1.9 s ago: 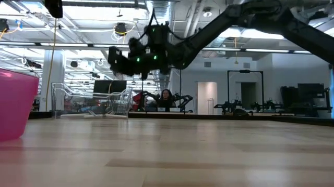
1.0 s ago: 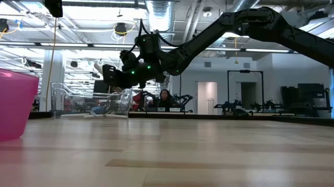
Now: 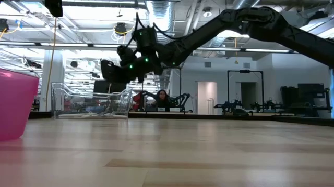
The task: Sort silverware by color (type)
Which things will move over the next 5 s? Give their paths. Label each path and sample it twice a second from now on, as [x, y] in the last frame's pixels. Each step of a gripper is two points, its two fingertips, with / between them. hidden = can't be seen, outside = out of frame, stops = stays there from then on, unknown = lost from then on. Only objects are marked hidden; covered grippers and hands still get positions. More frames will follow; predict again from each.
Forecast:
robot's left gripper: outside outside outside outside outside outside outside outside outside outside [75, 0]/outside
robot's right gripper: [106, 79]/[108, 79] [107, 63]/[109, 63] [143, 52]/[144, 52] [174, 39]/[174, 40] outside outside outside [300, 7]/[299, 9] outside outside [267, 10]/[265, 13]

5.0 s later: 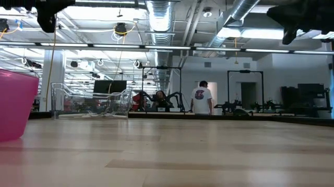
robot's left gripper: [75, 0]/outside [76, 15]/[73, 5] [78, 28]/[77, 20] [81, 48]/[80, 41] [83, 46]/[81, 38] [82, 43]/[78, 35] [81, 41]/[76, 34] [64, 35]/[50, 26] [72, 35]/[63, 27] [71, 36]/[60, 28] [81, 44]/[76, 38]
robot's right gripper: [267, 10]/[265, 13] [263, 22]/[261, 24] [259, 34]/[258, 36] [257, 46]/[256, 48] [257, 53]/[256, 55] [259, 53]/[257, 55] [266, 56]/[264, 58] [264, 55]/[262, 57] [256, 46]/[255, 48] [255, 56]/[255, 58] [256, 54]/[255, 56]

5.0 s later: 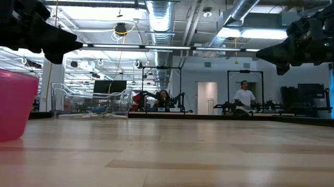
robot's left gripper: [81, 44]/[76, 38] [83, 43]/[78, 38] [77, 43]/[69, 36] [77, 34]/[66, 26] [77, 33]/[66, 25] [77, 33]/[65, 24] [76, 32]/[65, 24] [75, 31]/[63, 22] [82, 36]/[73, 29] [82, 39]/[74, 31] [82, 39]/[74, 31]
robot's right gripper: [256, 54]/[255, 56] [256, 55]/[255, 57] [256, 55]/[255, 57] [272, 43]/[269, 46] [271, 50]/[268, 53] [276, 26]/[273, 29] [277, 19]/[274, 22] [265, 45]/[263, 47] [264, 46]/[262, 48] stops

